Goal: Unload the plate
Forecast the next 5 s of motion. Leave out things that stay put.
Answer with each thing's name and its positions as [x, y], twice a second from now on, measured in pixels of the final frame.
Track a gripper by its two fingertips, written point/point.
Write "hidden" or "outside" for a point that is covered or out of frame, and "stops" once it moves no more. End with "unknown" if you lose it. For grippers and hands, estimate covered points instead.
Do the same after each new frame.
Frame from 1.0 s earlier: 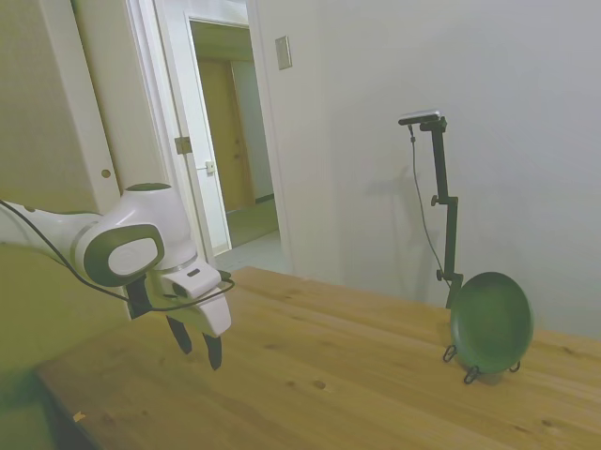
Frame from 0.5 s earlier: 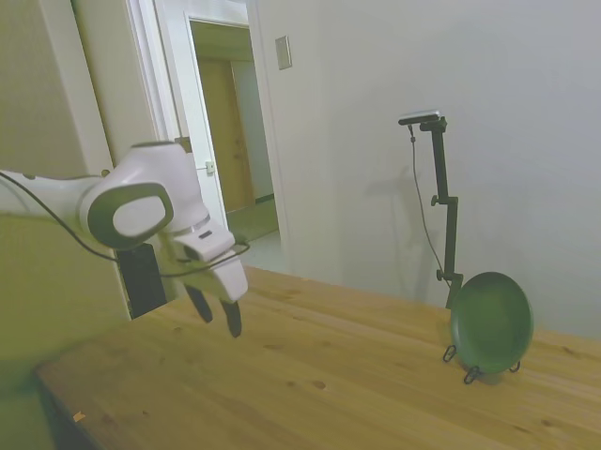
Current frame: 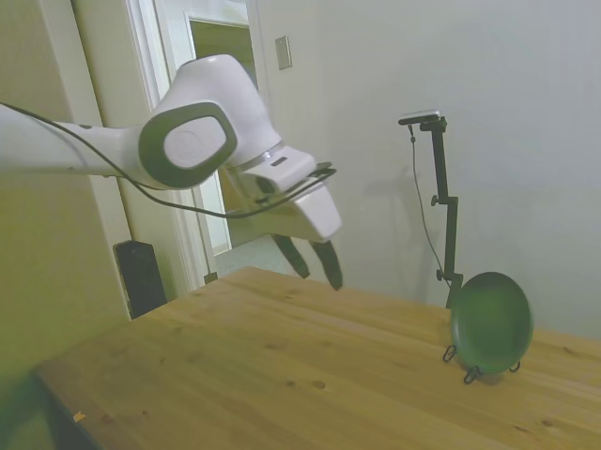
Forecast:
green plate: [492, 323] [492, 323] [492, 323] [492, 323] [492, 323] [492, 323] [492, 323] [492, 323] [492, 323] [494, 313] [460, 278]
gripper: [342, 284]/[312, 274] [440, 292]/[403, 281] [518, 294]/[476, 281] [580, 310]/[526, 300] [569, 329]/[520, 315] [555, 328]/[509, 316] [555, 331]/[509, 318] [552, 335]/[521, 326] [540, 332]/[527, 329] [532, 326]/[532, 326] [511, 286]/[511, 286]

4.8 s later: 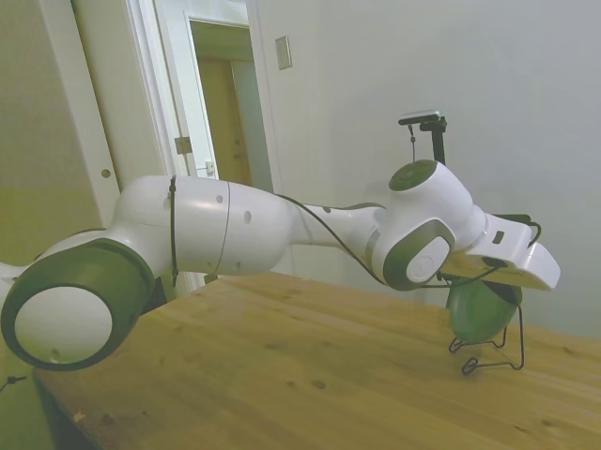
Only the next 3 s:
green plate: [485, 297] [423, 249] [328, 284] [337, 335] [347, 385] [349, 394] [353, 397]
gripper: [520, 306]/[520, 306] [464, 245]/[464, 245] [362, 270]/[362, 270] [379, 354]/[379, 354] [388, 395]/[388, 395] [397, 410]/[397, 410] [402, 410]/[400, 409]

